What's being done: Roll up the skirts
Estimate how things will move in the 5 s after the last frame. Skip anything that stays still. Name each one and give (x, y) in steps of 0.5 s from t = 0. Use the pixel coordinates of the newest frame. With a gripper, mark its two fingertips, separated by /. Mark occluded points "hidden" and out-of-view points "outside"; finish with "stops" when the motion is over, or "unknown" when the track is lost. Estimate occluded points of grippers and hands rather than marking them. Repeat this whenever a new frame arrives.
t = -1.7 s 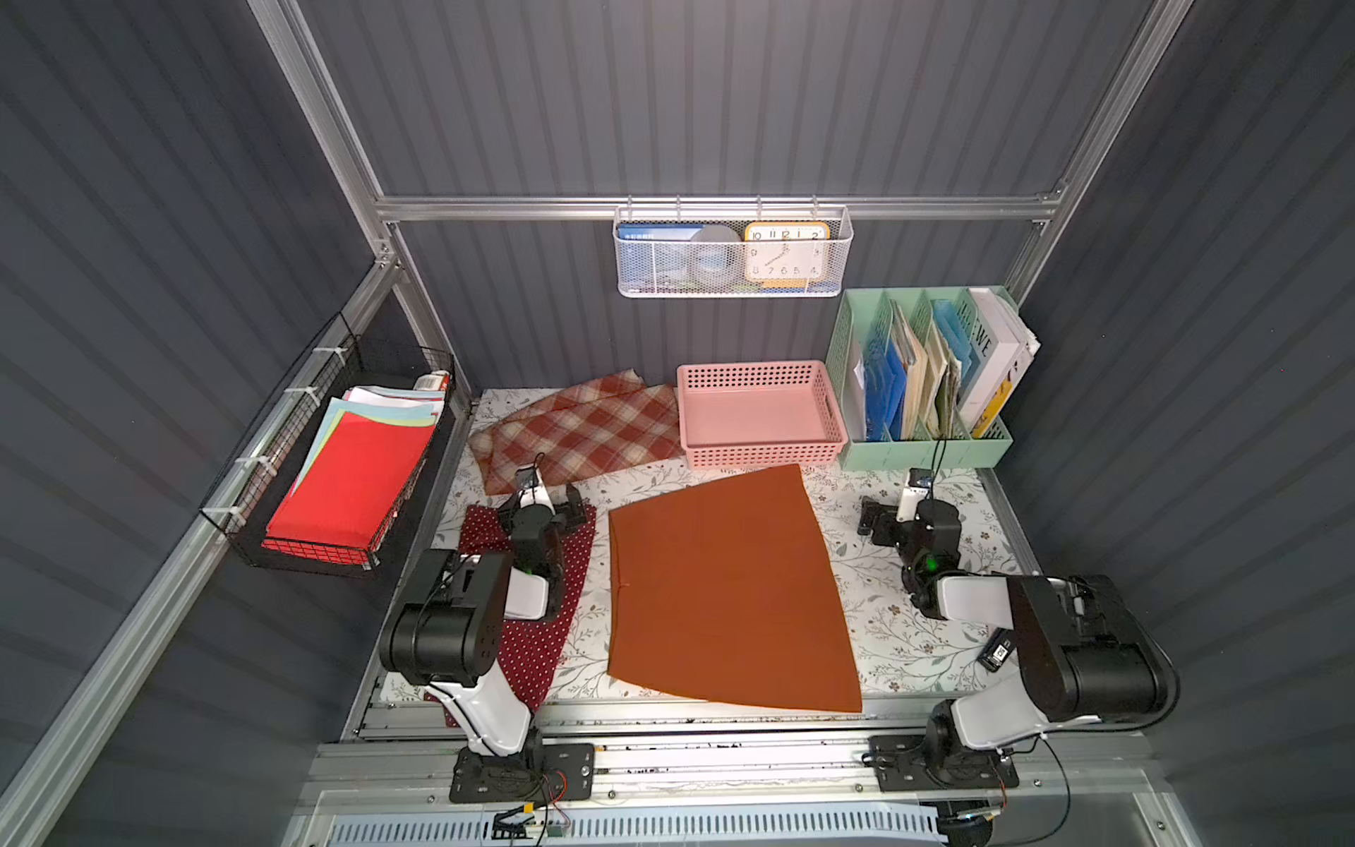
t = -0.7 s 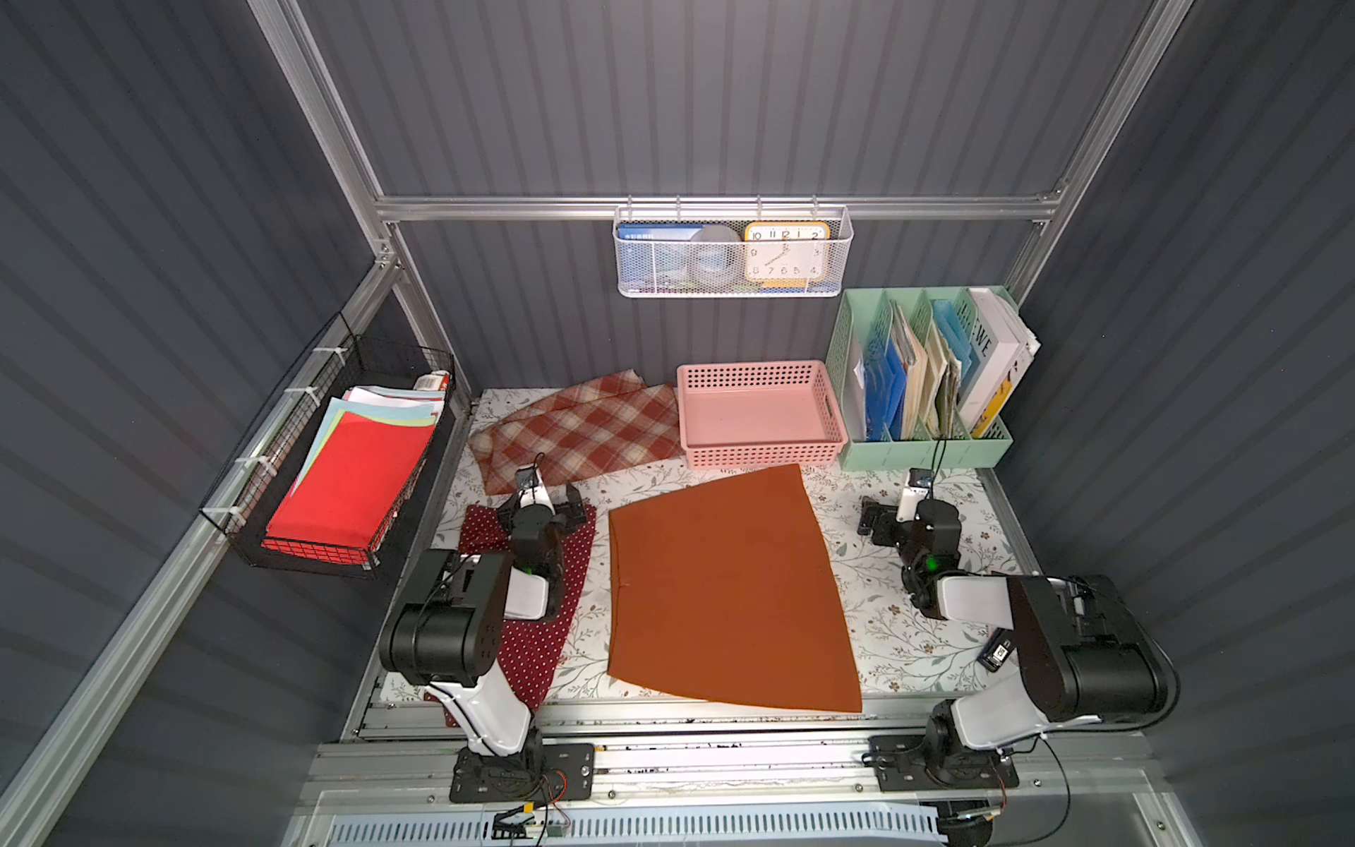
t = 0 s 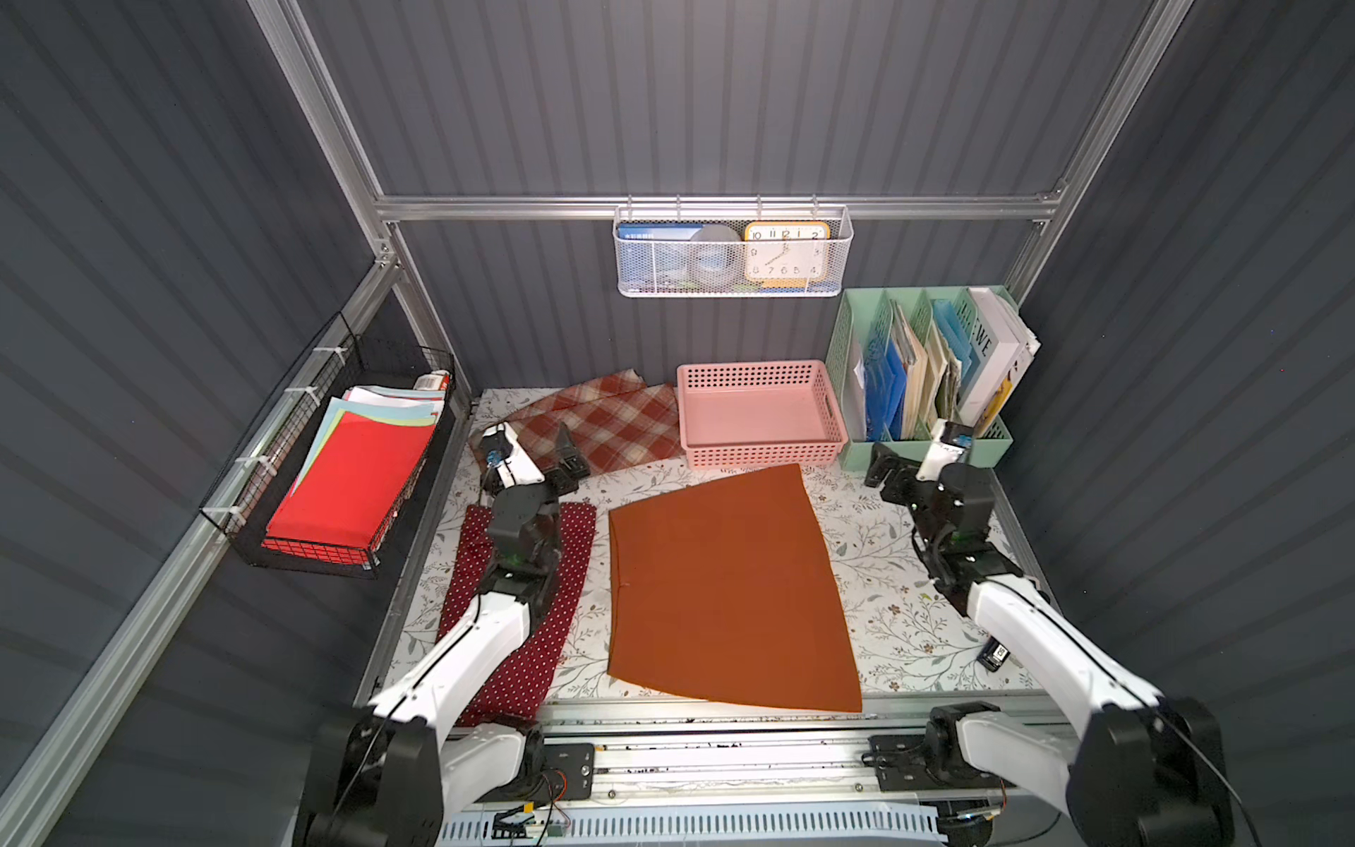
robot's left gripper: (512, 446)/(565, 428) (583, 463)/(589, 460) (615, 549)/(625, 542) (624, 561)/(629, 559) (629, 546)/(629, 546) (607, 550)/(629, 539) (600, 600)/(617, 589) (613, 654)/(630, 644) (620, 652)/(628, 646) stops
robot's right gripper: (872, 453)/(923, 460) (823, 532)/(823, 532) (825, 575)/(844, 578) (827, 572)/(834, 573) (823, 554)/(824, 554) (828, 544)/(840, 545) (856, 605)/(871, 609) (859, 661)/(876, 668) (863, 672)/(881, 679) (857, 682)/(874, 689) (855, 681)/(857, 682)

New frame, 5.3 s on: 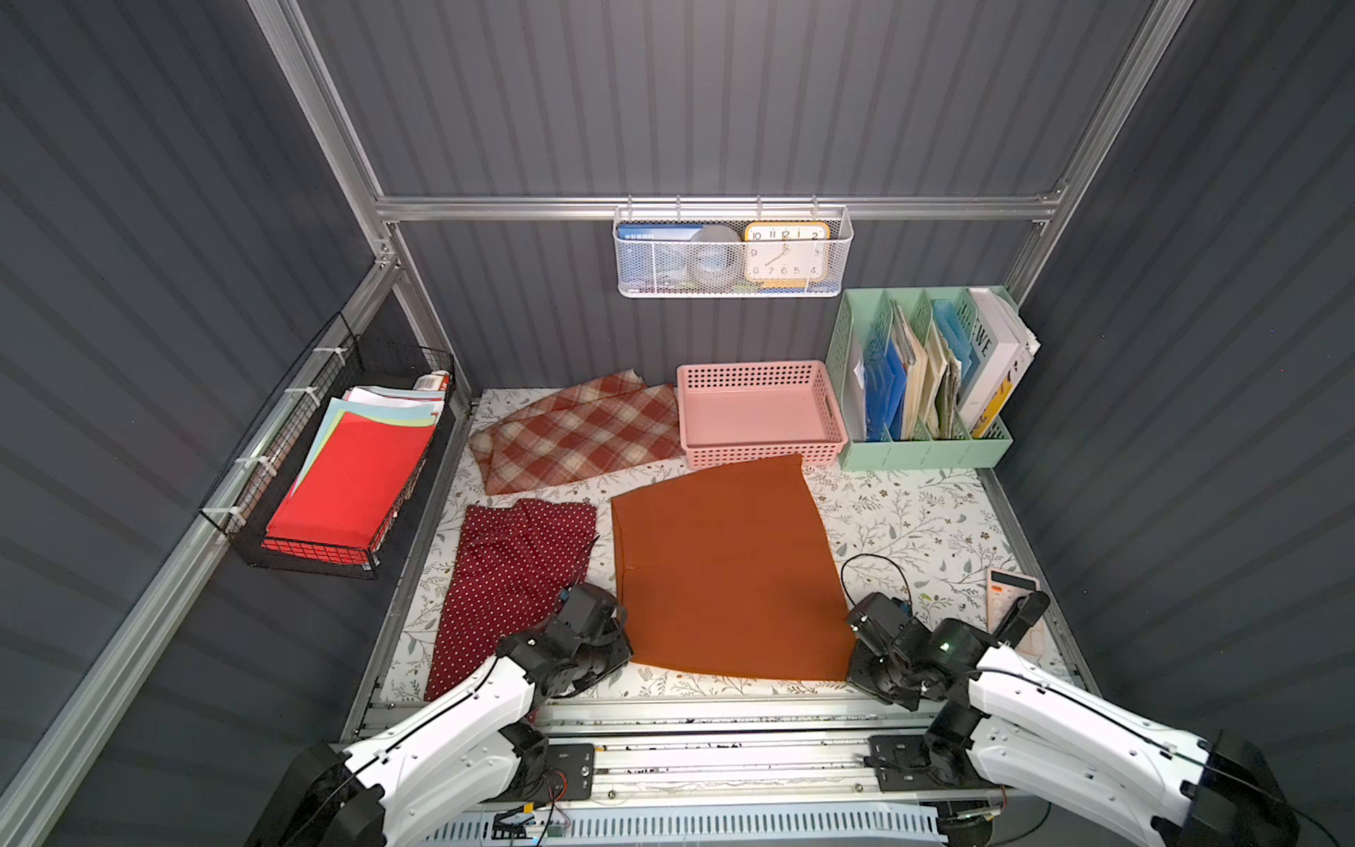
rust orange skirt: (730, 578) (728, 572) (724, 551) (720, 529) (718, 517) (714, 515) (708, 513) (707, 512) (707, 512) (716, 518) (740, 563)
robot's left gripper: (626, 648)/(626, 648) (628, 635)/(628, 635) (637, 595)/(637, 595) (617, 537)/(617, 537) (615, 507)/(615, 507) (616, 491)/(616, 491) (593, 483)/(622, 461) (574, 488)/(610, 461) (564, 536)/(599, 506) stops
robot's right gripper: (857, 680)/(859, 680) (859, 659)/(860, 659) (845, 575)/(846, 575) (815, 512)/(816, 512) (806, 477)/(807, 477) (803, 471)/(804, 471) (795, 467)/(805, 469) (764, 488)/(780, 490) (691, 541)/(693, 540) (698, 553)/(699, 552) (749, 597)/(750, 597)

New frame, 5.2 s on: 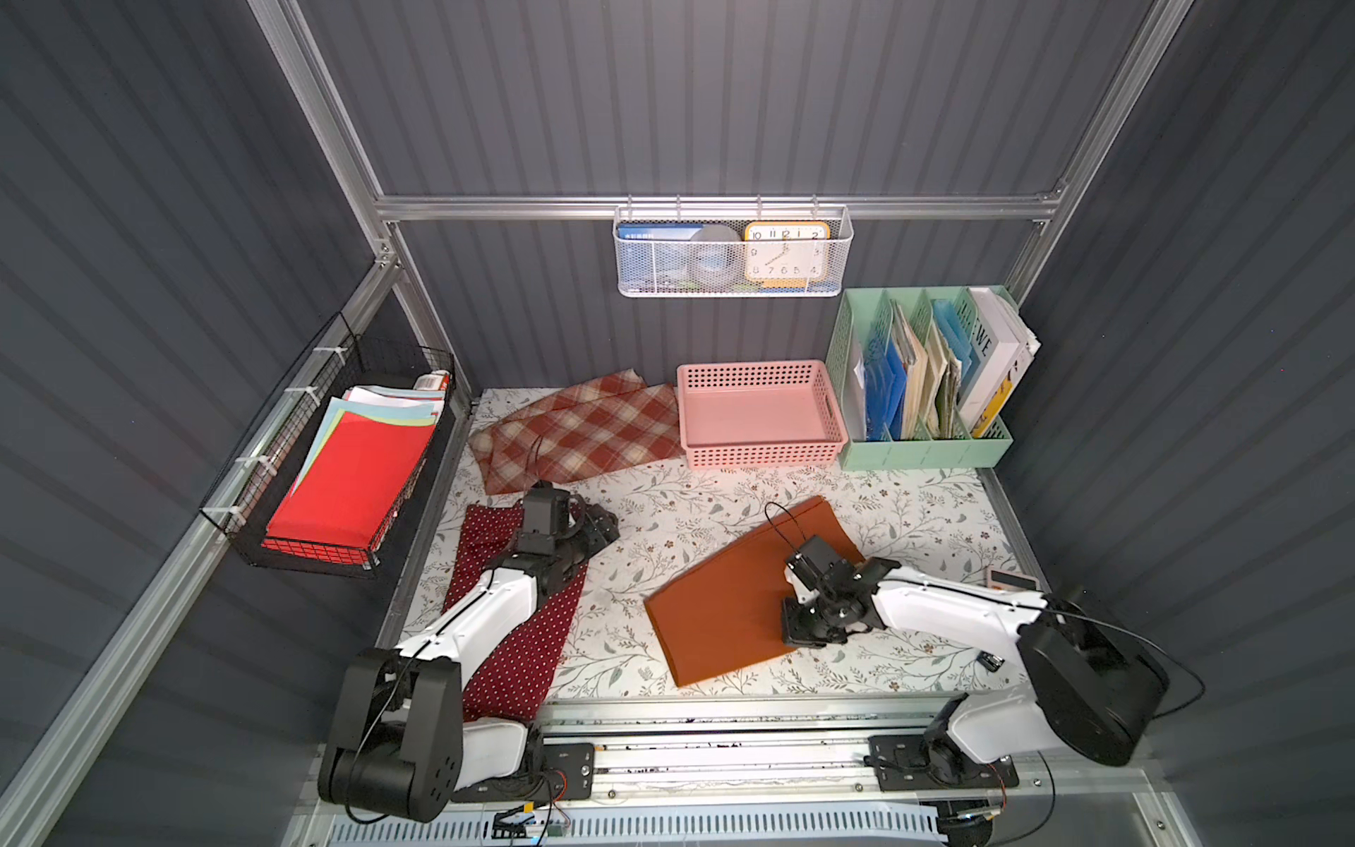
rust orange skirt: (754, 591) (759, 589) (764, 587) (769, 584) (768, 587) (766, 587) (766, 587) (765, 588) (764, 589) (774, 576) (778, 571)
robot's left gripper: (584, 538)/(613, 518) (650, 575)/(670, 568) (649, 570)/(673, 564) (645, 575)/(671, 569) (650, 592)/(675, 585) (649, 622)/(670, 617) (658, 625)/(673, 621) (672, 626)/(679, 624) (676, 633)/(676, 633) (691, 628)/(691, 628) (706, 619)/(706, 619)
robot's right gripper: (782, 636)/(782, 636) (840, 604)/(846, 605) (819, 570)/(820, 570) (799, 539)/(799, 539) (831, 556)/(831, 556) (841, 584)/(842, 584) (847, 600)/(848, 601) (850, 609)/(851, 609) (844, 595)/(844, 595) (837, 568)/(838, 568) (846, 558)/(860, 561)

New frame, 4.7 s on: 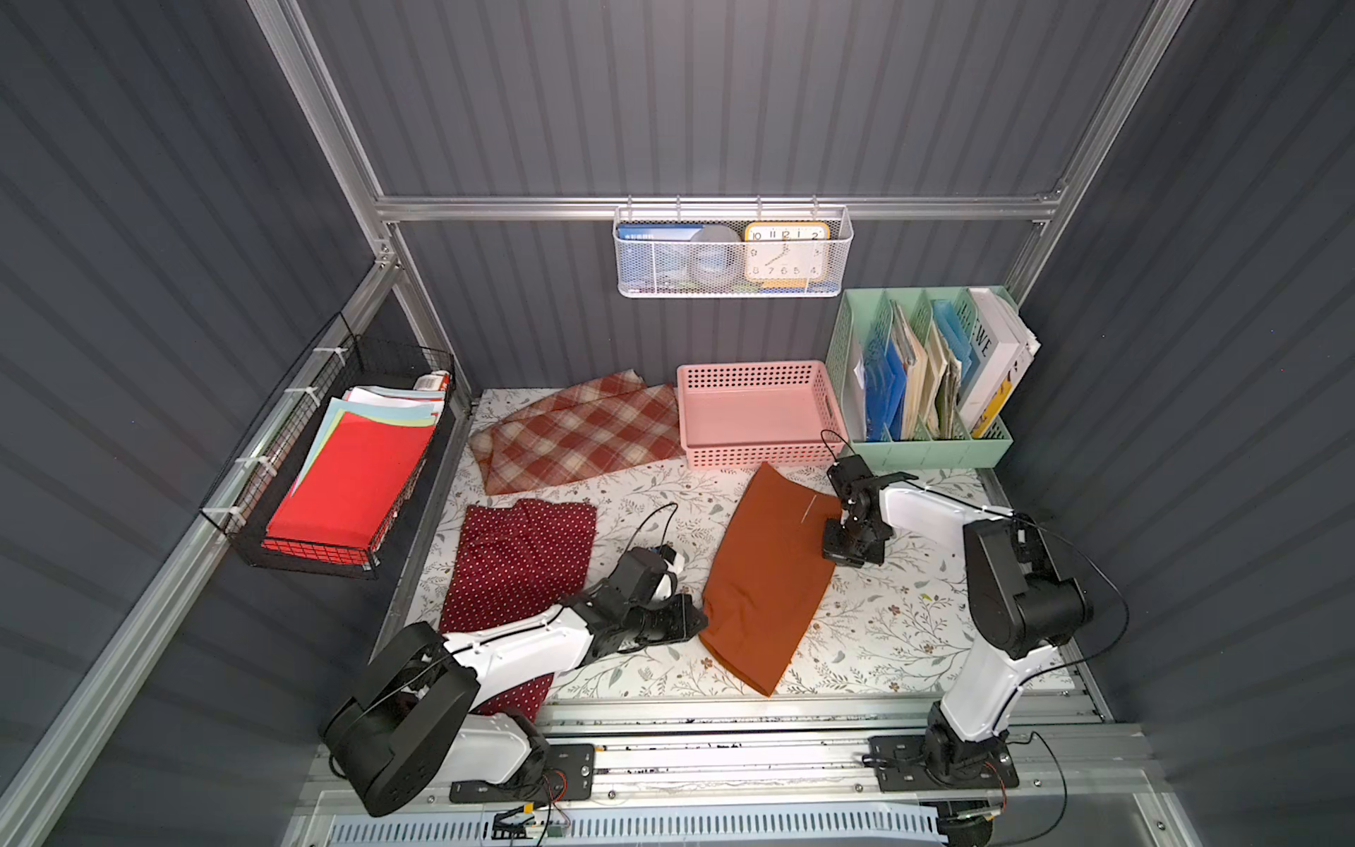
robot's right gripper: (838, 563)/(838, 563) (805, 578)/(834, 573) (746, 670)/(777, 639) (725, 697)/(756, 656) (725, 683)/(756, 643) (722, 686)/(752, 647) (732, 689)/(761, 647) (726, 689)/(756, 648) (717, 691)/(749, 648) (717, 677)/(748, 639) (720, 666)/(745, 636)

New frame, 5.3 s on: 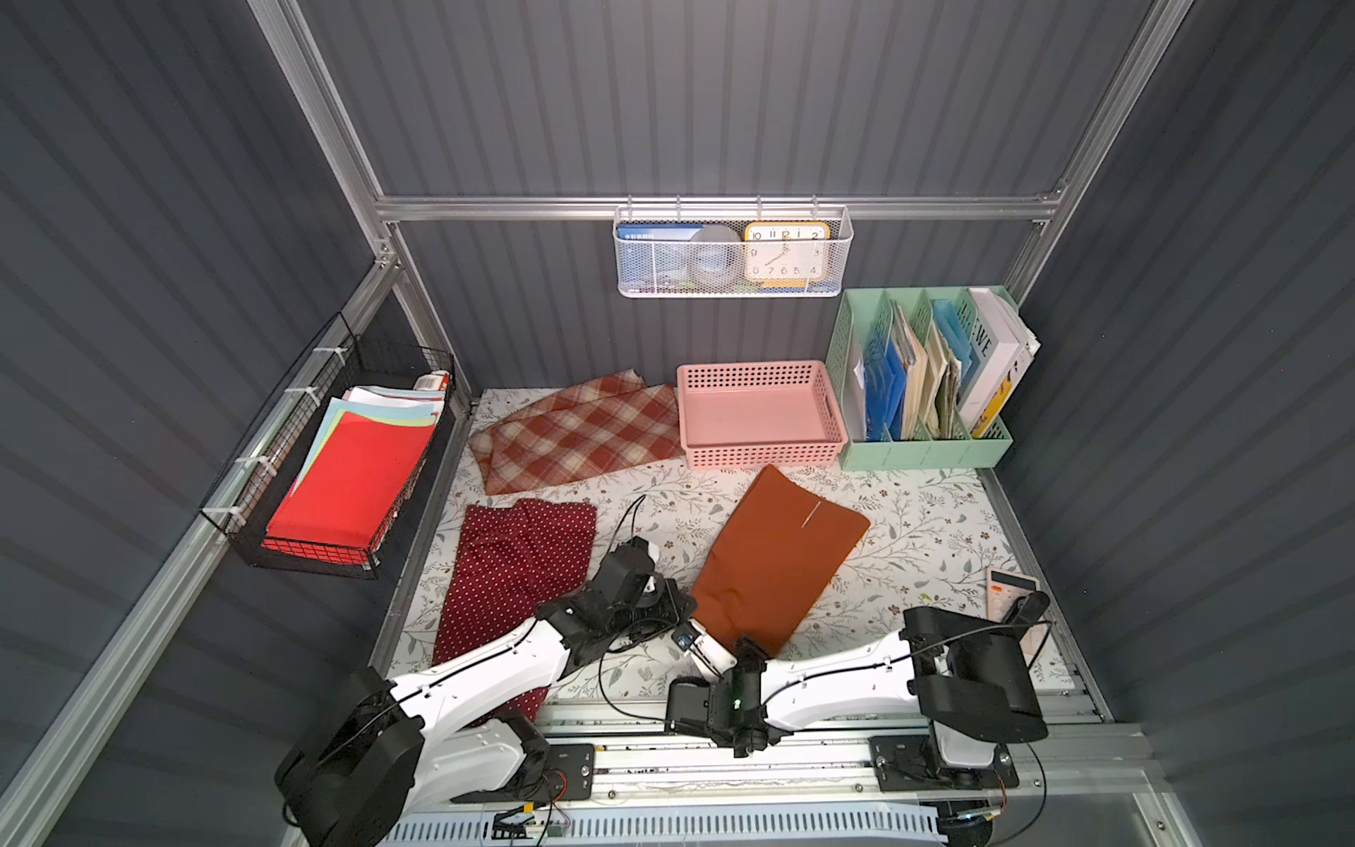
robot's left gripper: (696, 605)/(696, 605) (693, 605)/(693, 605) (687, 612)/(688, 612) (657, 615)/(686, 598) (631, 612)/(666, 592) (638, 622)/(667, 606) (662, 617)/(667, 614) (674, 622)/(685, 617) (675, 623)/(697, 613) (688, 614)/(710, 605) (702, 609)/(704, 609)
robot's right gripper: (721, 663)/(743, 635) (729, 654)/(745, 632) (733, 651)/(735, 649) (737, 659)/(738, 656) (721, 665)/(722, 663) (717, 663)/(718, 662) (719, 654)/(720, 654) stops

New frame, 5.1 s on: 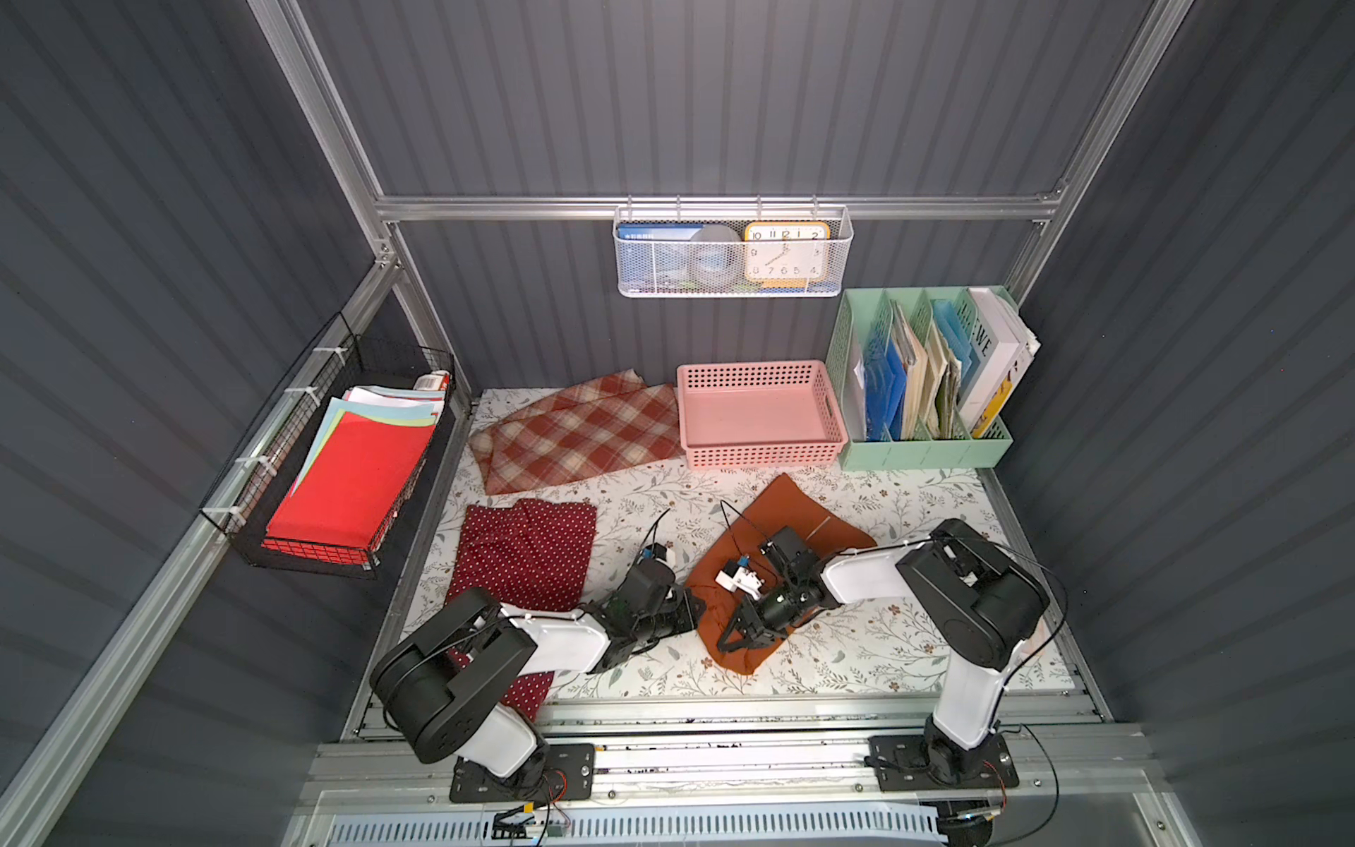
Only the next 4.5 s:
rust orange skirt: (773, 570) (763, 574) (755, 579) (750, 580) (747, 580) (736, 574) (722, 564) stops
robot's left gripper: (703, 608)/(703, 608) (685, 614)/(685, 614) (677, 623)/(677, 623) stops
robot's right gripper: (721, 649)/(722, 649) (732, 635)/(741, 632) (707, 671)/(707, 671) (689, 683)/(690, 683) (715, 663)/(716, 662) (719, 658)/(719, 658) (722, 623)/(723, 623) (739, 617)/(747, 611) (715, 677)/(721, 667) (701, 682)/(714, 660)

